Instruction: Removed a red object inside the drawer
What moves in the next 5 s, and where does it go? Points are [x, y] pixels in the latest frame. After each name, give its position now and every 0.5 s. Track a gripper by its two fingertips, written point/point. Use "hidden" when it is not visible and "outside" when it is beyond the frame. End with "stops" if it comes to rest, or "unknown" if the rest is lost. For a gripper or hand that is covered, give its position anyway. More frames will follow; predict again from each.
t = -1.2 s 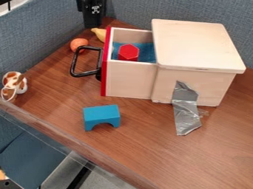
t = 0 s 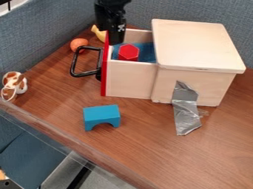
red hexagonal block: [128, 56] [128, 56] [128, 56] [128, 56] [128, 56] [125, 47] [121, 30] [121, 43] [138, 83] [146, 109] [146, 124]
black robot gripper: [116, 44]/[102, 30] [125, 51]/[111, 36] [134, 59]/[121, 42] [133, 61]/[120, 47] [132, 61]/[121, 49] [129, 51]/[119, 37] [125, 33]/[113, 18] [123, 47]/[113, 30] [142, 89]/[134, 70] [149, 115]/[143, 95] [150, 130]/[144, 109]

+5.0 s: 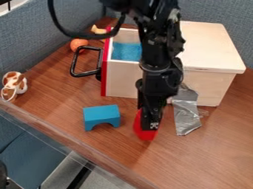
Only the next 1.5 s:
red hexagonal block: [146, 124] [140, 126] [140, 124] [141, 123]
black robot gripper: [150, 130]/[144, 109] [143, 130]/[138, 109] [141, 117]/[135, 94] [139, 104]/[133, 80]

